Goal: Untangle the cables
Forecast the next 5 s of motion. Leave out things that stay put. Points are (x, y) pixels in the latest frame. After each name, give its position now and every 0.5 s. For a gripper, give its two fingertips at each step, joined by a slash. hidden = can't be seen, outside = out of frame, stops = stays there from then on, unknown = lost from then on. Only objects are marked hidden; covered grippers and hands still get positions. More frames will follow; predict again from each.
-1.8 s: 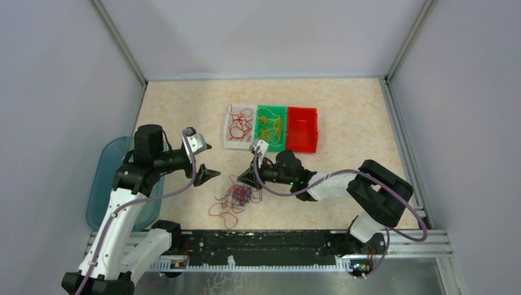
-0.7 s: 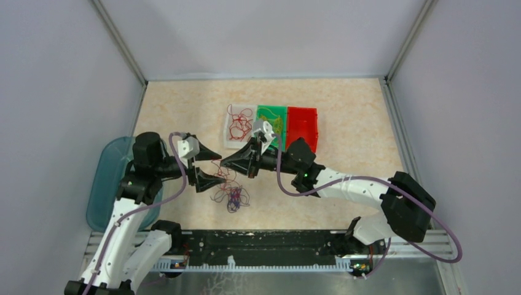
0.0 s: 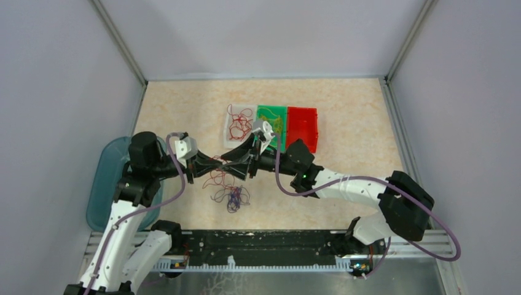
red cable: (218, 176) (214, 160) (210, 149) (205, 130) (202, 111) (208, 114) (223, 109) (232, 105) (241, 105) (240, 114) (241, 122)
purple cable: (234, 197) (230, 194) (222, 196) (223, 198) (227, 198) stops
robot's left gripper: (222, 164)/(222, 164) (217, 147)/(217, 147) (212, 128)/(212, 128) (200, 103)/(200, 103) (165, 46)/(165, 46) (184, 56)/(184, 56) (217, 68)/(217, 68) (239, 69)/(239, 69) (244, 70)/(244, 70) (243, 80)/(243, 80) (245, 100)/(245, 100)
robot's right gripper: (218, 167)/(220, 157) (225, 178)/(231, 161) (213, 191)/(217, 181) (221, 195)/(226, 186) (224, 197)/(229, 188) (226, 175)/(236, 160) (253, 150)/(268, 141) (263, 144)/(280, 138) (273, 142)/(290, 137) stops

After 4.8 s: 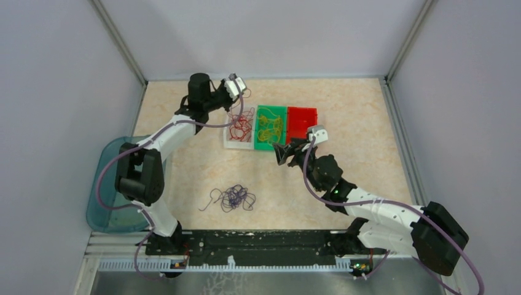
purple cable: (231, 198) (231, 198) (231, 198) (231, 198) (231, 198) (230, 196) (238, 187) (244, 190) stops
purple cable: (236, 198) (236, 198) (236, 198) (236, 198) (236, 198) (235, 196) (244, 186) (250, 190) stops
robot's left gripper: (243, 93)/(243, 93) (245, 116)/(245, 116) (239, 111)/(244, 121) (233, 83)/(245, 101) (208, 111)/(220, 131) (205, 147)/(213, 166) (215, 172)/(217, 190) (229, 173)/(230, 190) (234, 173)/(236, 184) (237, 175)/(239, 185) (239, 176)/(240, 186)
robot's right gripper: (274, 142)/(291, 137) (277, 144)/(294, 139) (276, 143)/(293, 138) (267, 152)/(282, 144) (244, 193)/(253, 182) (239, 189)/(239, 189) (256, 176)/(256, 176) (256, 172)/(256, 171) (259, 176)/(260, 175) (259, 174)/(263, 171) (260, 172)/(264, 169)

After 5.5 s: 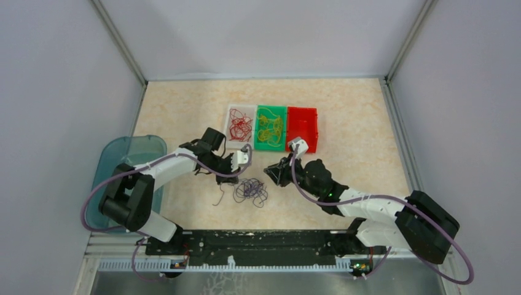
purple cable: (246, 192) (237, 169) (239, 167) (240, 168) (234, 157) (233, 142) (212, 128) (187, 124) (187, 132) (207, 123) (218, 150)
purple cable: (252, 192) (240, 174) (241, 172) (242, 177) (237, 178) (245, 181) (246, 182) (245, 184) (241, 192) (245, 194) (249, 196)
robot's left gripper: (238, 182)/(238, 182) (240, 142)/(240, 142) (241, 128)/(241, 128) (239, 115)/(239, 115) (235, 92)/(235, 92) (221, 56)/(221, 56) (159, 14)/(159, 14) outside (107, 6)/(107, 6) (152, 9)/(152, 9) (208, 73)/(208, 73)
robot's right gripper: (264, 169)/(268, 167) (258, 169)/(268, 161) (233, 143)/(242, 129) (222, 151)/(228, 141) (228, 169)/(232, 164) (235, 180)/(240, 175) (238, 184)/(243, 178) (240, 187)/(248, 180) (238, 173)/(248, 159) (226, 171)/(229, 163) (232, 157)/(232, 156)

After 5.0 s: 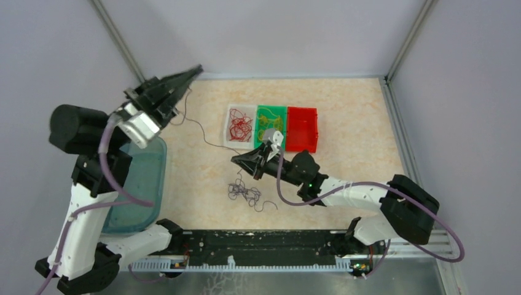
purple cable: (217, 148) (242, 176) (244, 176) (245, 179) (246, 182) (244, 182) (241, 180) (241, 179) (238, 178) (235, 174) (237, 155)
purple cable: (249, 196) (252, 195) (252, 193) (253, 195) (253, 197) (251, 199) (248, 198) (248, 197) (243, 197) (238, 194) (238, 174)
robot's left gripper: (205, 69)/(205, 69) (236, 142)/(236, 142) (237, 151)/(237, 151) (239, 166)/(240, 170) (244, 166)/(244, 170) (245, 167)/(245, 167) (242, 159)/(242, 159) (242, 155)/(242, 155) (242, 150)/(242, 150) (242, 141)/(242, 141) (240, 128)/(240, 128)
robot's right gripper: (231, 158)/(232, 157) (237, 152)/(237, 151) (239, 150)/(239, 149) (238, 150)/(239, 149) (233, 149)/(233, 149) (230, 154)/(236, 141) (248, 164)/(253, 151) (236, 170)/(239, 158) (233, 179)/(232, 171) (230, 178)/(229, 174) (227, 182)/(227, 178)

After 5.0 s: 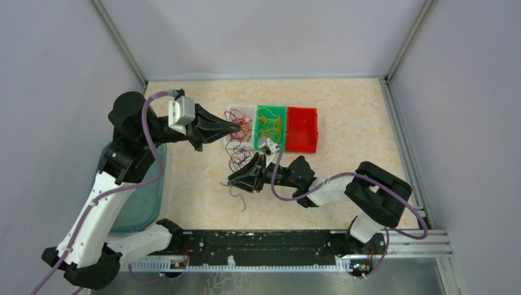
purple cable: (238, 153) (236, 155) (233, 157) (234, 163) (234, 163) (231, 152) (227, 133) (222, 120) (215, 113) (224, 123) (230, 133)
purple cable: (239, 173) (238, 178) (237, 183) (238, 184) (238, 184) (237, 191) (236, 202) (235, 207) stops
robot's left gripper: (240, 128)/(240, 128) (233, 125)/(233, 125) (237, 133)/(237, 133) (234, 127)/(234, 127) (235, 129)/(235, 129) (235, 125)/(235, 125) (221, 97)/(221, 97) (194, 58)/(194, 58) (194, 56)/(194, 56) (225, 87)/(225, 87) (233, 101)/(233, 101)
robot's right gripper: (227, 181)/(227, 177) (240, 180)/(243, 167) (242, 181)/(244, 163) (257, 176)/(266, 156) (222, 159)/(231, 135) (212, 164)/(216, 150) (217, 183)/(221, 174) (225, 187)/(231, 179) (232, 165)/(242, 150) (239, 150)/(253, 123) (237, 141)/(251, 110)

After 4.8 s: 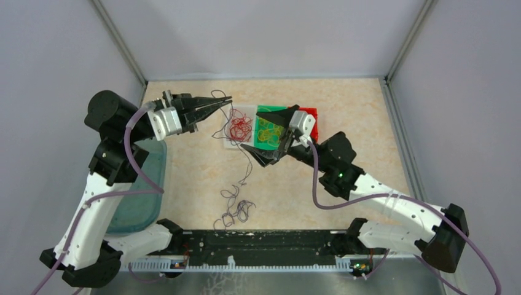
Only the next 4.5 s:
purple cable: (230, 133) (230, 134) (234, 131) (258, 113) (292, 95) (300, 104) (302, 123) (302, 133) (302, 133) hidden
robot's left gripper: (231, 98)/(231, 98) (233, 102)/(233, 102) (232, 104)/(232, 104) (229, 93)/(238, 125) (228, 118)/(237, 149) (227, 122)/(235, 152) (226, 119)/(235, 149) (225, 118)/(234, 149) (225, 119)/(235, 149) (228, 135)/(235, 161)
robot's right gripper: (241, 143)/(256, 113) (223, 140)/(232, 108) (217, 126)/(217, 126) (256, 89)/(257, 88) (298, 75)/(299, 75) (314, 84)/(314, 84) (312, 110)/(313, 110) (304, 125)/(309, 125) (299, 104)/(307, 105) (272, 133)/(281, 130)

